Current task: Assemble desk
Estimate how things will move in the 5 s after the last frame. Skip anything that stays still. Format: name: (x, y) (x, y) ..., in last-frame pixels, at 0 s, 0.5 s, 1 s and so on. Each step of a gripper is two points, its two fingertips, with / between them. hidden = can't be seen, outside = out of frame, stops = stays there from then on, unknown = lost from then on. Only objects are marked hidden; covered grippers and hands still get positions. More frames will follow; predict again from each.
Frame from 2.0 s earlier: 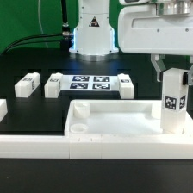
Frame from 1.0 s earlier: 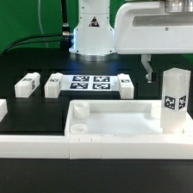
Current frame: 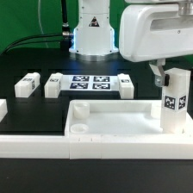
white desk leg: (176, 101) (177, 101) (177, 101) (176, 101) (176, 101) (177, 101) (177, 101) (177, 101) (178, 102) (173, 102) (160, 101)
white desk tabletop: (128, 122) (128, 122) (128, 122) (128, 122) (128, 122) (128, 122) (128, 122) (128, 122) (128, 122) (124, 120) (116, 115)
gripper: (167, 85)/outside (172, 83)/(187, 81) (170, 82)/(188, 83) (172, 81)/(188, 83) (173, 80)/(190, 84) (164, 78)/outside (161, 80)/outside (162, 83)/outside (171, 82)/(188, 80) (172, 81)/(190, 82) (155, 80)/(172, 83)

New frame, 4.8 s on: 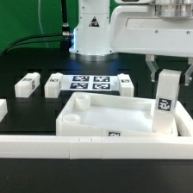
white desk leg: (166, 102) (150, 100) (146, 99) (148, 99) stops
white desk tabletop: (118, 117) (113, 111) (110, 112) (109, 115) stops
gripper: (163, 81)/(182, 83) (147, 78)/(162, 83) (145, 71)/(175, 80) (145, 57)/(184, 63) (141, 58)/(181, 61) (137, 59)/(177, 61) (133, 63)/(168, 64) (132, 66)/(167, 67) (119, 79)/(149, 81) (113, 78)/(143, 80) (110, 79)/(140, 81)

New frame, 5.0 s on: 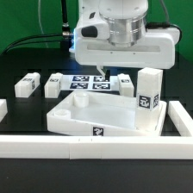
gripper: (110, 79)/(140, 81) (110, 79)/(139, 81) (112, 83)/(140, 85) (111, 83)/(139, 85) (110, 83)/(137, 85) (112, 84)/(138, 86) (111, 85)/(137, 87) (114, 89)/(135, 91) (117, 90)/(129, 90) (114, 84)/(126, 84) (117, 83)/(129, 84)

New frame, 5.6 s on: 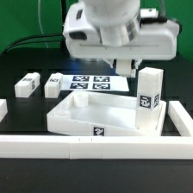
white desk leg: (125, 68) (127, 73) (132, 56) (118, 60) (107, 63) (89, 66) (66, 70) (64, 74) (62, 78) (61, 81) (61, 85)
gripper: (119, 65)/(133, 65) (120, 66)/(135, 66) (124, 43)/(140, 41) (126, 46)/(142, 45) (95, 45)/(111, 44) (74, 50)/(89, 48) (55, 49)/(70, 48) (56, 55)/(72, 56) (54, 59)/(69, 60) (53, 61)/(69, 62) (53, 67)/(69, 69)

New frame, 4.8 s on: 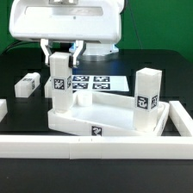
white desk leg: (147, 100) (149, 96) (150, 94) (150, 94) (150, 94) (150, 94) (150, 94) (150, 94) (150, 94) (157, 92) (165, 89)
white desk leg: (62, 84) (61, 86) (61, 87) (61, 87) (61, 87) (61, 87) (61, 87) (60, 87) (60, 87) (69, 87) (79, 88)
white desk tabletop: (110, 115) (107, 115) (106, 115) (106, 115) (106, 115) (106, 115) (106, 115) (106, 115) (106, 115) (113, 114) (120, 112)
gripper: (54, 66)/(69, 67) (55, 68)/(70, 70) (43, 64)/(78, 66) (38, 55)/(75, 56) (35, 62)/(71, 63) (46, 67)/(80, 64) (43, 69)/(79, 70) (47, 70)/(69, 71) (50, 70)/(66, 71) (60, 70)/(72, 73) (75, 71)/(81, 75)

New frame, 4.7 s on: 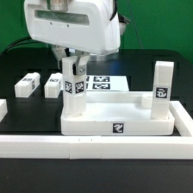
white desk leg: (162, 90) (167, 89) stops
white desk leg: (74, 87) (83, 89) (80, 88) (79, 88) (79, 88) (79, 88) (78, 88) (78, 89) (79, 89) stops
white desk tabletop: (117, 113) (122, 112) (122, 112) (122, 112) (122, 112) (122, 112) (121, 112) stops
gripper: (68, 70)/(78, 73) (79, 70)/(81, 75) (82, 70)/(82, 75) (75, 69)/(90, 77) (65, 71)/(95, 75) (58, 74)/(95, 73) (68, 75)/(84, 75) (69, 75)/(84, 75) (72, 75)/(81, 78) (75, 75)/(77, 79) (76, 76)/(76, 80)

